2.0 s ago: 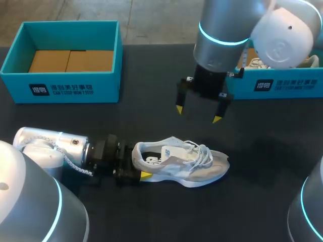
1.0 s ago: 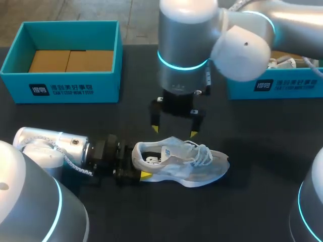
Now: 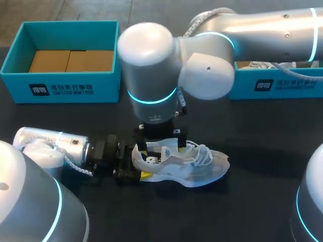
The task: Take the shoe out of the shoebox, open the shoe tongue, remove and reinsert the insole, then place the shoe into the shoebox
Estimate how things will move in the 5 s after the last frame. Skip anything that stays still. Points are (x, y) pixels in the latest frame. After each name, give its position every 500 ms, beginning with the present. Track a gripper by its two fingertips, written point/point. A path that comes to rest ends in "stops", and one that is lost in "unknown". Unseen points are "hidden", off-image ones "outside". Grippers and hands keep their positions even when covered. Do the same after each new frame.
robot's right gripper: (148, 153)/(177, 151) (155, 154)/(183, 149) (158, 156)/(185, 148) (164, 159)/(191, 150) (171, 155)/(198, 146) (167, 156)/(194, 149) (175, 156)/(202, 148) (180, 152)/(208, 146) (187, 149)/(212, 147) (185, 150)/(200, 150) (185, 150)/(194, 150)

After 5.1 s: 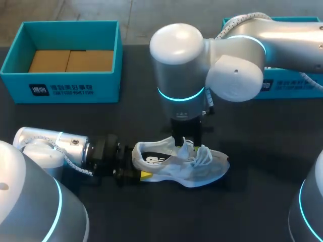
robot's right gripper: (184, 149)/(194, 150) (188, 148)/(189, 148) (193, 148)/(194, 148) (212, 154)/(213, 154) (220, 159)/(221, 159) (211, 151)/(227, 167) (194, 138)/(220, 155) (177, 136)/(209, 142) (161, 138)/(192, 130) (164, 145)/(176, 134) (171, 144)/(176, 137)

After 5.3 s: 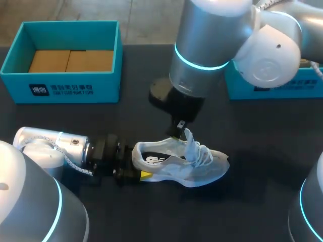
robot's right gripper: (175, 140)/(175, 139) (166, 140)/(166, 140) (156, 148)/(156, 148) (159, 149)/(159, 149) (158, 156)/(158, 156) (163, 159)/(163, 159) (169, 155)/(169, 155) (175, 156)/(175, 156) (178, 157)/(178, 157) (178, 161)/(180, 156) (178, 165)/(181, 156)

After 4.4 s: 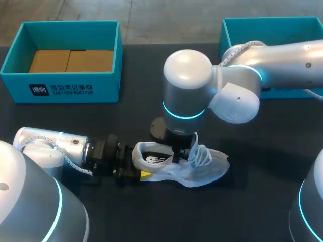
robot's right gripper: (178, 160)/(179, 155) (179, 164)/(181, 156) (179, 168)/(181, 160) (176, 171)/(178, 167) (176, 170)/(176, 169) (175, 171)/(175, 170) (176, 166)/(177, 166) (182, 165)/(182, 165) (181, 164)/(182, 158) (175, 161)/(176, 154) (173, 155)/(173, 149)

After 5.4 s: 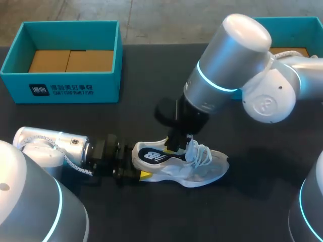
robot's right gripper: (167, 152)/(168, 147) (162, 153)/(162, 148) (160, 150)/(160, 150) (159, 146)/(159, 146) (171, 133)/(171, 133) (184, 125)/(184, 122) (171, 135)/(171, 123) (159, 144)/(159, 135) (159, 152)/(159, 144) (159, 153)/(159, 147) (160, 152)/(160, 152)

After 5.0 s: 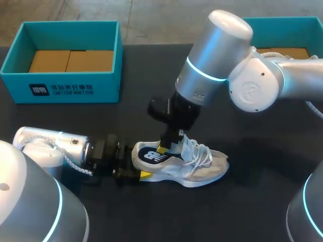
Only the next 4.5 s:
black insole: (178, 161) (178, 161) (178, 161) (177, 161) (176, 160) (175, 159) (175, 159) (175, 159) (173, 157) (169, 150)
robot's right gripper: (160, 152)/(160, 152) (159, 152)/(159, 152) (158, 156)/(158, 150) (159, 158)/(160, 152) (158, 155)/(158, 154) (156, 157)/(157, 151) (158, 158)/(158, 154) (157, 159)/(157, 154) (156, 156)/(156, 155) (152, 143)/(152, 142)

